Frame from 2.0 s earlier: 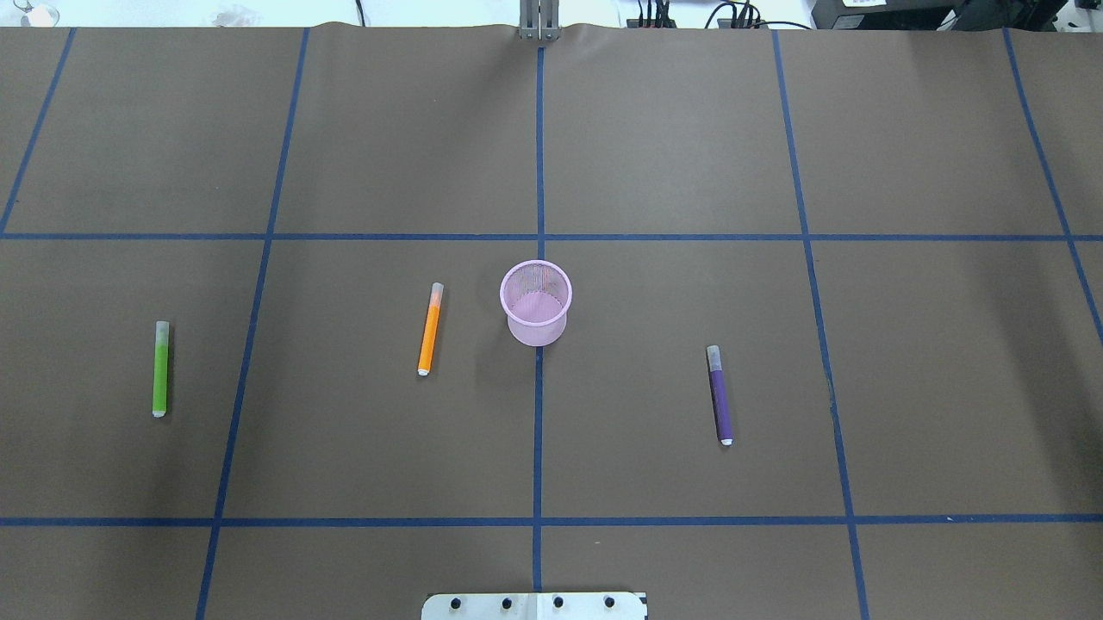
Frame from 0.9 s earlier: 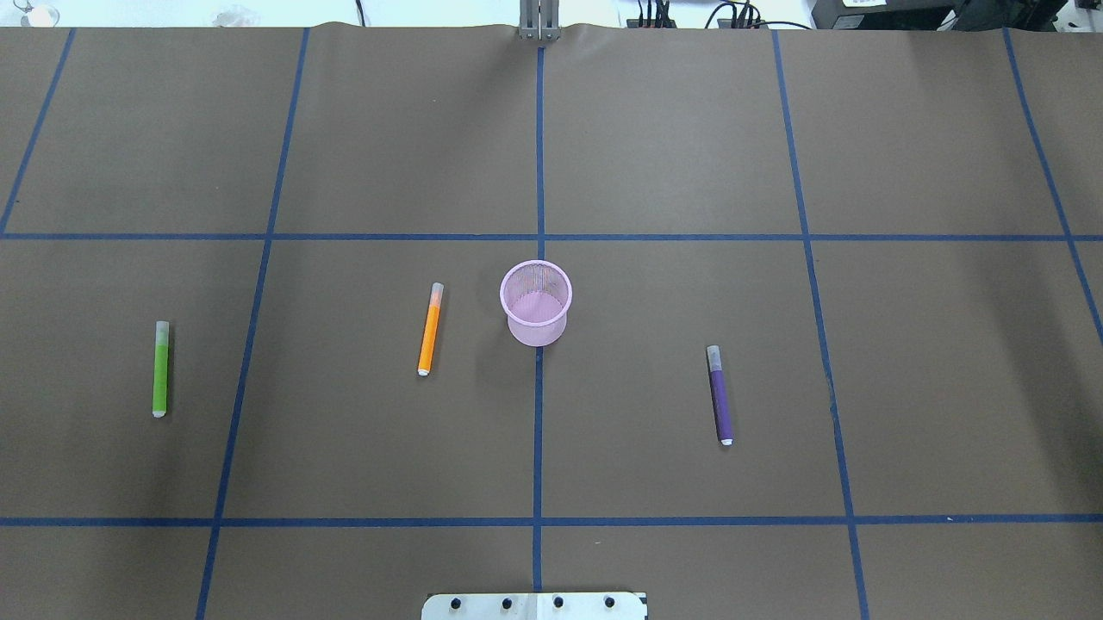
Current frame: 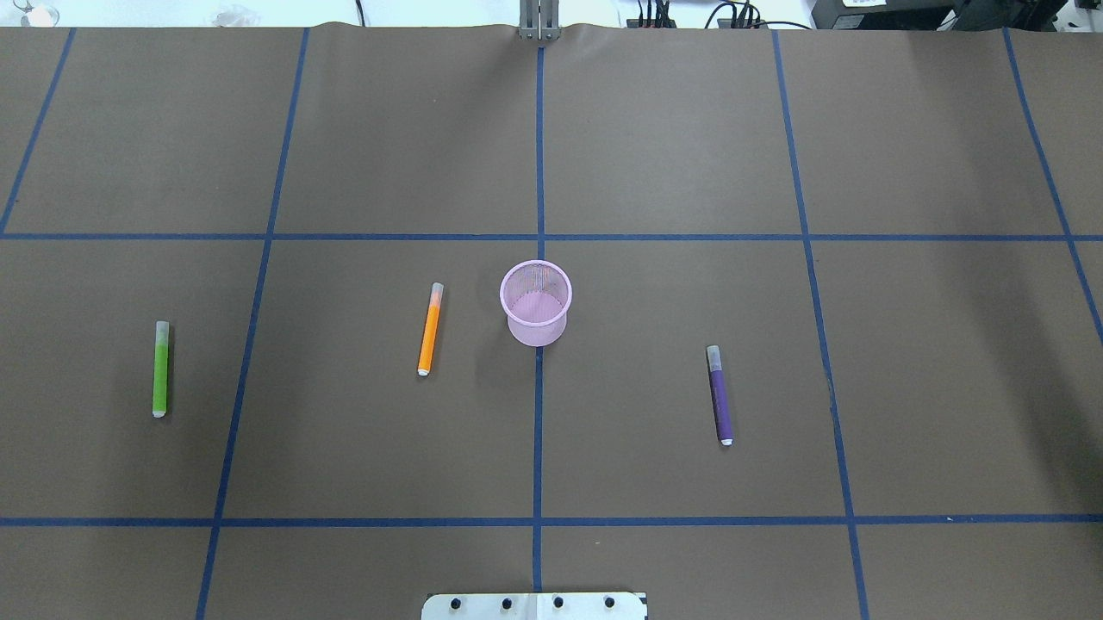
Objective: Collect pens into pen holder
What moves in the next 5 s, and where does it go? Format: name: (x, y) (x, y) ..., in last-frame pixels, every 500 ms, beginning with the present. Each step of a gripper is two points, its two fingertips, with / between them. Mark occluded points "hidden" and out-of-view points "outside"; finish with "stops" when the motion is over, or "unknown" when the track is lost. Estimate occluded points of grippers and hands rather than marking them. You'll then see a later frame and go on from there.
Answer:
robot's left gripper: outside (3, 244)/(75, 232) (88, 295)/(156, 283) (122, 333)/(188, 325) (126, 342)/(185, 336) (130, 344)/(181, 338) (134, 345)/(177, 340) (137, 349)/(179, 344) (139, 350)/(179, 346) stops

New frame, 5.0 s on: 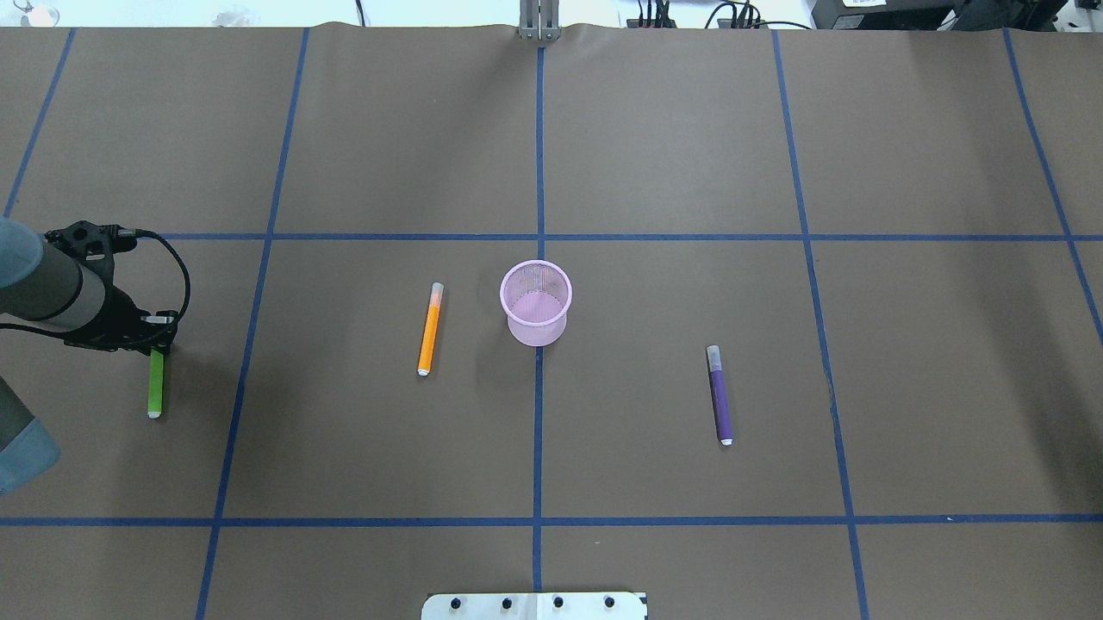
green pen: (157, 370) (161, 363) (172, 327) (242, 250) (312, 174) (406, 157) (439, 155) stops
robot's left gripper: (148, 350)/(173, 347) (161, 346)/(173, 344) (163, 301)/(175, 299) (217, 227)/(229, 224) (299, 141)/(312, 137) (394, 124)/(407, 120) (425, 122)/(438, 117) stops

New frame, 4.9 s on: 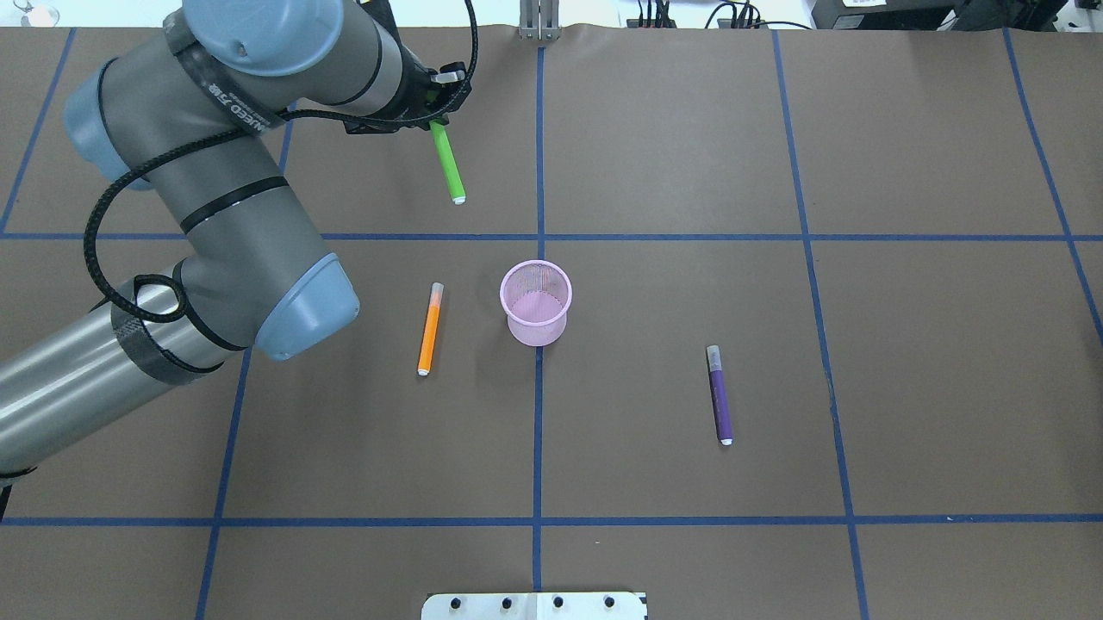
green pen: (445, 153) (445, 153) (445, 153) (447, 152) (462, 153) (485, 168) (511, 202) (518, 228) (526, 254) (531, 272) (535, 284)
robot's left gripper: (429, 121)/(441, 117) (429, 121)/(441, 117) (429, 121)/(441, 117) (431, 120)/(443, 115) (438, 117)/(451, 112) (476, 139)/(489, 135) (498, 179)/(510, 176) (512, 208)/(524, 205) (514, 232)/(526, 230) (522, 250)/(534, 248) (518, 253)/(549, 248)

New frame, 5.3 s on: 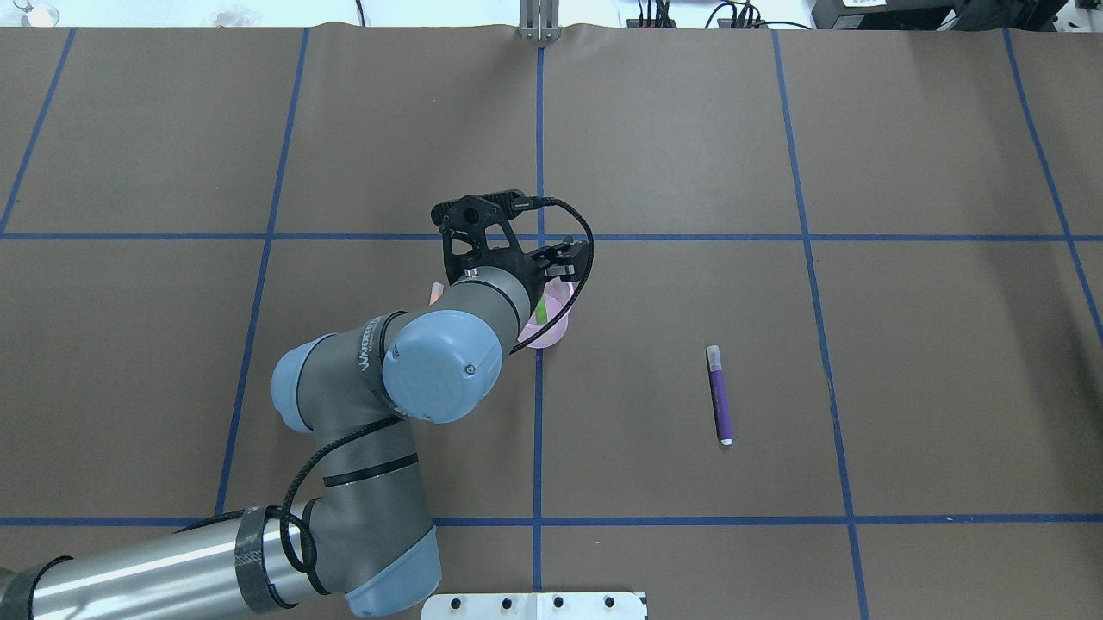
orange pen: (431, 329) (431, 329) (431, 329) (431, 329) (431, 329) (431, 329) (431, 329) (431, 329) (431, 329) (430, 311) (428, 289)
yellow pen: hidden hidden hidden hidden (1039, 215) (1030, 212) (1029, 212) (1029, 212) (1029, 212) (1013, 200) (994, 186)
robot's left gripper: (503, 250)/(566, 241) (459, 212)/(526, 207) (407, 232)/(472, 235) (390, 261)/(451, 264) (392, 282)/(450, 284) (402, 293)/(451, 295) (409, 297)/(452, 299) (414, 305)/(453, 307) (419, 307)/(451, 309) (431, 308)/(443, 308) (436, 297)/(447, 298)
robot's right gripper: outside outside (1084, 200)/(1094, 202) (1046, 199)/(1057, 201) (1018, 197)/(1029, 198) (1013, 194)/(1024, 196) (1012, 194)/(1023, 196) (1012, 194)/(1023, 196) (1011, 194)/(1022, 196) (1012, 193)/(1023, 195) (1006, 183)/(1017, 185)

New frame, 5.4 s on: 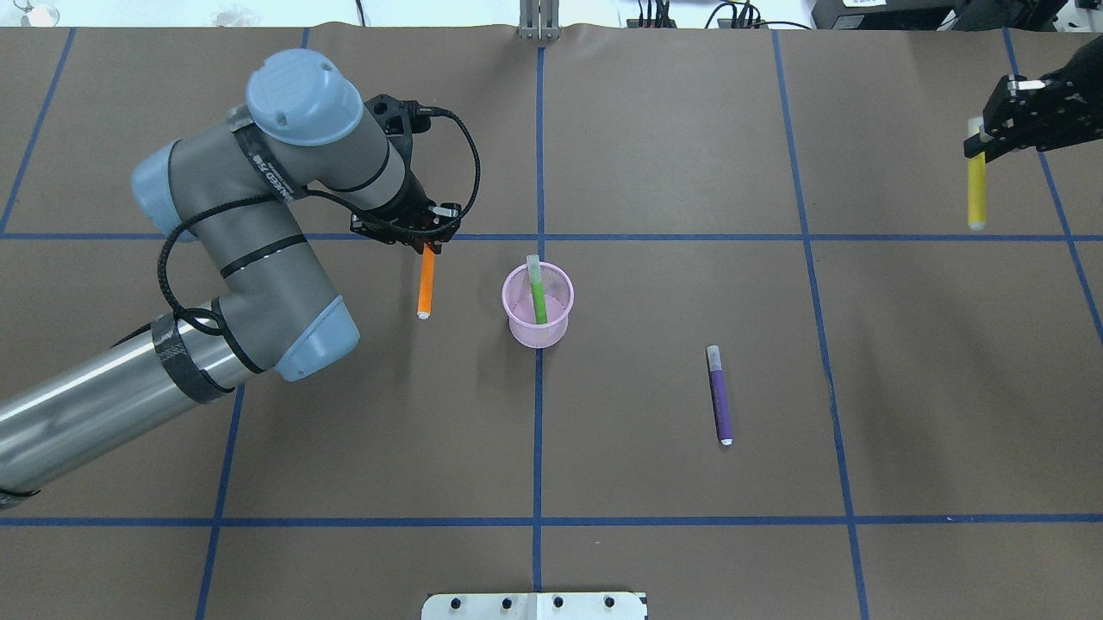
orange pen: (427, 270) (422, 227) (419, 186) (411, 169) (407, 165) (405, 165) (404, 166) (402, 167) (400, 167) (403, 166) (418, 161)
yellow pen: (977, 174) (868, 175) (760, 186) (659, 204) (605, 229) (565, 257) (555, 268) (552, 275) (548, 280) (537, 292) (536, 291)
robot's left gripper: (425, 248)/(438, 248) (420, 199)/(433, 198) (417, 157)/(430, 155) (406, 138)/(419, 136) (403, 137)/(417, 135) (402, 138)/(415, 136) (400, 139)/(413, 137) (398, 141)/(411, 139) (398, 141)/(411, 139) (399, 141)/(412, 139) (413, 133)/(426, 131)
robot's right gripper: (960, 154)/(972, 158) (861, 137)/(873, 142) (755, 160)/(767, 165) (650, 178)/(662, 183) (586, 200)/(598, 204) (562, 223)/(575, 226) (558, 237)/(571, 239) (556, 243)/(569, 245) (550, 246)/(563, 248) (524, 241)/(579, 250) (536, 217)/(606, 229)

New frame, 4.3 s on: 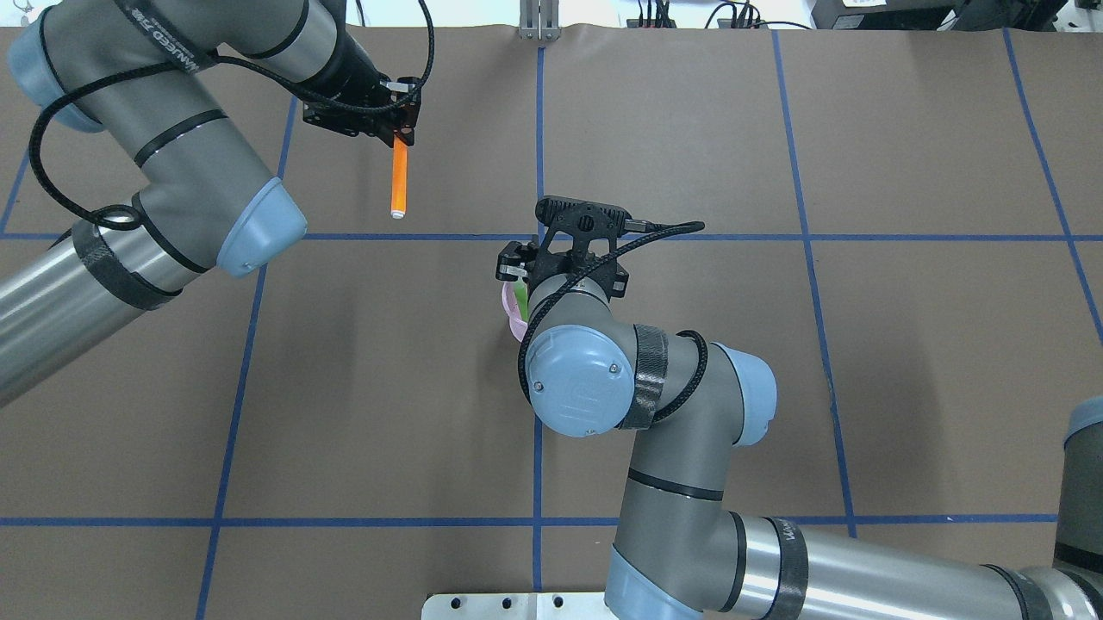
orange pen: (400, 167) (409, 164) (442, 155) (480, 164) (518, 176) (526, 189) (533, 201) (539, 215) (542, 233) (539, 242) (538, 246)
robot's left gripper: (397, 141)/(411, 139) (407, 136)/(420, 134) (435, 125)/(448, 123) (483, 133)/(496, 131) (507, 143)/(520, 140) (524, 164)/(537, 162) (525, 177)/(538, 175) (531, 189)/(543, 187) (537, 202)/(549, 200) (529, 210)/(541, 208) (533, 232)/(545, 231)
robot's right gripper: (533, 244)/(577, 250) (521, 227)/(592, 240) (591, 204)/(660, 212) (668, 218)/(735, 226) (681, 243)/(749, 248) (675, 264)/(742, 269) (673, 288)/(739, 291) stops

